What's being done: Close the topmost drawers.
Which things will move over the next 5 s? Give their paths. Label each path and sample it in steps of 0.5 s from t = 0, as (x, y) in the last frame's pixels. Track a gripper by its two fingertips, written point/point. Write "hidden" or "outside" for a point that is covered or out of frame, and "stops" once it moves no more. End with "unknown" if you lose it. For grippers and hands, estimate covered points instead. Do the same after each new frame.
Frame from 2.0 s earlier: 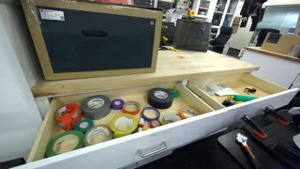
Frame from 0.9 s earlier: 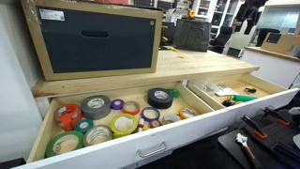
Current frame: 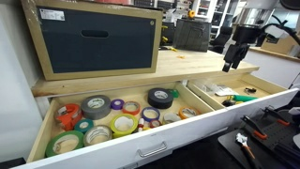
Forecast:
white drawer with tape rolls: (127, 128) (127, 128) (127, 128) (127, 128) (127, 128) (126, 126) (124, 122) (123, 120) (121, 119) (119, 114) (117, 108)
gripper: (232, 68)/(225, 71) (228, 84)/(221, 90) (224, 100)/(219, 109) (226, 114)/(227, 127) (219, 119)/(219, 124) (215, 115)/(215, 116) (212, 108)/(212, 108) (211, 109)/(211, 109) (206, 110)/(206, 110) (195, 106)/(195, 106) (186, 97)/(186, 97)

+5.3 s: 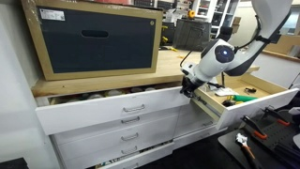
white drawer with tape rolls: (116, 105) (115, 103) (114, 100) stops
gripper: (182, 93)/(182, 93) (178, 90)/(178, 90) (179, 88)/(179, 88) (181, 91)/(181, 91) (191, 101)/(191, 101) (202, 105)/(202, 105) (213, 104)/(213, 104) (219, 94)/(219, 94) (228, 89)/(228, 89) (236, 91)/(236, 91) (242, 98)/(242, 98)

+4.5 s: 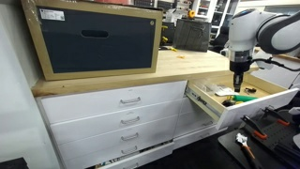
white drawer with tools: (239, 98) (239, 98) (239, 98) (239, 98) (239, 98) (239, 98) (239, 98) (239, 98) (237, 97) (232, 94) (225, 91)
gripper: (236, 91)/(236, 91) (242, 99)/(242, 99) (242, 102)/(242, 102) (243, 104)/(243, 104) (242, 104)/(242, 104) (246, 109)/(246, 109) (247, 107)/(247, 107) (248, 106)/(248, 106) (241, 106)/(241, 106) (232, 101)/(232, 101) (223, 95)/(223, 95)

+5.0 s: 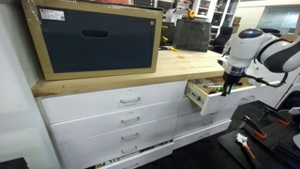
gripper: (223, 95)/(223, 95) (222, 91)/(222, 91) (225, 85)/(225, 86) (230, 97)/(230, 97) (230, 96)/(230, 96) (226, 84)/(226, 84) (228, 91)/(228, 91) (228, 91)/(228, 91) (228, 91)/(227, 91) (228, 91)/(228, 91) (227, 94)/(227, 94)

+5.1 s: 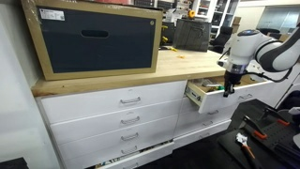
white drawer with tools: (224, 90) (224, 90) (224, 90) (224, 90) (224, 90) (224, 90) (223, 90) (222, 89) (217, 86) (213, 84) (213, 83)
gripper: (225, 96)/(225, 96) (219, 103)/(219, 103) (220, 100)/(220, 100) (225, 97)/(225, 97) (229, 94)/(229, 94) (231, 94)/(231, 94) (230, 93)/(230, 93) (228, 93)/(228, 93) (217, 88)/(217, 88) (210, 84)/(210, 84) (213, 90)/(213, 90)

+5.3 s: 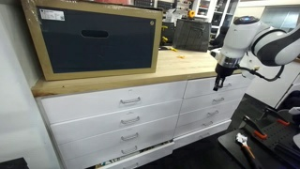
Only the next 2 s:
gripper: (215, 90)/(215, 90) (217, 79)/(217, 79) (232, 48)/(231, 48) (238, 31)/(238, 31) (246, 15)/(245, 15)

